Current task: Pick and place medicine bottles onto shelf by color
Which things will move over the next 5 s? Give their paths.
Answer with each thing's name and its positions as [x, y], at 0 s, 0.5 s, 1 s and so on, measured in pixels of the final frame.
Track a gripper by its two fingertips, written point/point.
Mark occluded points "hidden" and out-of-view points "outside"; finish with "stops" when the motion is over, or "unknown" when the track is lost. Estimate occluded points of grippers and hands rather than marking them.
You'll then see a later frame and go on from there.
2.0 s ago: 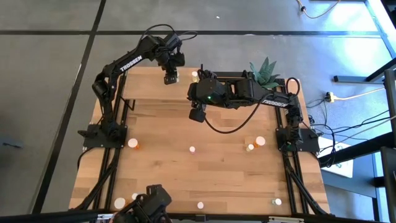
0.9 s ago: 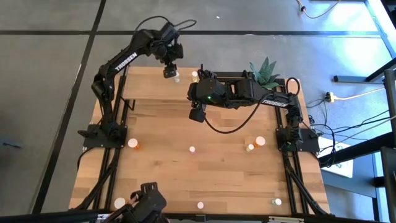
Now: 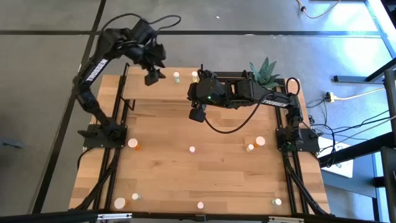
robot's left gripper: [163, 69]/[164, 78] [147, 90]/[147, 100] [141, 106]/[140, 116] [138, 116]/[139, 125] [132, 126]/[133, 134] [130, 128]/[130, 136] [131, 136]/[130, 145] [132, 139]/[132, 148] [133, 139]/[133, 148] [141, 140]/[144, 148] [143, 142]/[149, 148]
robot's right gripper: [188, 98]/[191, 90] [188, 98]/[191, 90] [187, 98]/[190, 90] [189, 125]/[188, 117] [191, 135]/[189, 126] [189, 141]/[187, 129] [187, 143]/[187, 131] [187, 143]/[187, 131] [186, 143]/[186, 131] stops

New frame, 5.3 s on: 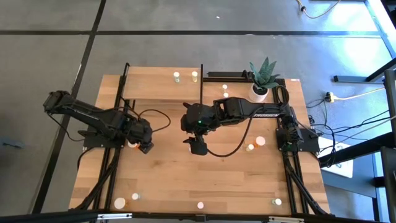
orange pill bottle with white cap: [134, 144] [134, 144] [134, 144] [135, 145] [137, 146] [139, 146] [139, 147] [139, 147] [139, 143] [139, 137] [140, 131]
robot's left gripper: [140, 141]/[147, 147] [133, 138]/[144, 144] [129, 139]/[140, 146] [130, 141]/[141, 148] [134, 143]/[145, 150] [133, 143]/[144, 150] [134, 144]/[144, 149] [136, 144]/[143, 148] [136, 144]/[142, 149] [143, 143]/[148, 149] [141, 127]/[146, 134]

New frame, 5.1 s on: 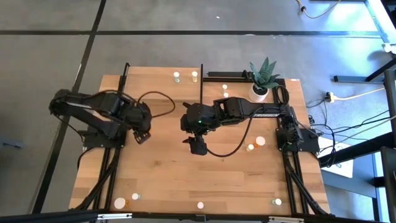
orange pill bottle with white cap: [140, 129] [147, 111] [153, 93] [157, 83] [159, 79] [158, 77] hidden hidden hidden hidden hidden
robot's left gripper: [140, 123]/[145, 130] [148, 103]/[151, 111] [155, 86]/[158, 94] [155, 77]/[157, 84] [158, 74]/[160, 82] [156, 72]/[158, 80] [157, 73]/[158, 81] [158, 73]/[159, 80] [158, 72]/[159, 81] [158, 70]/[159, 80] [148, 74]/[151, 84]
robot's right gripper: [183, 142]/[183, 131] [178, 141]/[178, 129] [177, 123]/[180, 111] [177, 122]/[180, 110] stops

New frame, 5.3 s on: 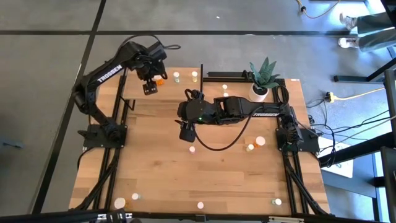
robot's left gripper: [149, 78]/[152, 88] [155, 76]/[157, 86] [156, 75]/[159, 85] [155, 82]/[157, 93] [146, 102]/[147, 114] [139, 126]/[140, 138] [138, 130]/[138, 142] [159, 136]/[155, 148] [181, 137]/[178, 149] [192, 144]/[189, 155] [195, 146]/[192, 157]
robot's right gripper: [176, 120]/[179, 109] [176, 120]/[179, 109] [176, 120]/[179, 109] [176, 120]/[179, 109] [176, 120]/[179, 109] [174, 124]/[177, 112] [183, 143]/[184, 132] [191, 148]/[192, 137] [200, 150]/[201, 139] [204, 150]/[205, 139] [204, 150]/[204, 139]

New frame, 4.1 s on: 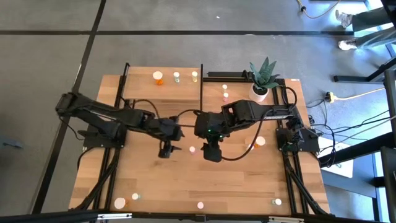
small pink bottle with white cap: [192, 150] [192, 150] [192, 150] [192, 150] [190, 150] [188, 148] [183, 144] [166, 128] [150, 110] hidden hidden
robot's left gripper: [184, 138]/[181, 150] [193, 145]/[190, 156] [194, 146]/[192, 157] [194, 144]/[192, 154] [194, 147]/[192, 153] [193, 148]/[192, 152] [185, 145]/[184, 149] [168, 129]/[168, 133] [150, 107]/[152, 111] [135, 84]/[139, 87] [130, 75]/[134, 77]
robot's right gripper: [202, 150]/[203, 139] [204, 150]/[205, 139] [204, 150]/[204, 139] [204, 150]/[204, 139] [203, 150]/[204, 139] [203, 150]/[204, 139] [203, 150]/[204, 139] [202, 150]/[202, 139] [199, 150]/[200, 139] [195, 140]/[196, 129] [193, 128]/[197, 116]

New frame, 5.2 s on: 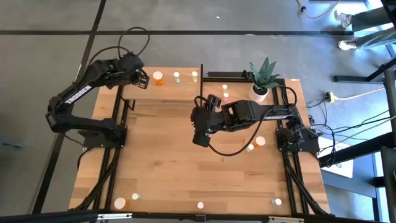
robot's right gripper: [193, 124]/[197, 113] [191, 121]/[196, 110] [191, 117]/[197, 106] [189, 114]/[195, 103] stops

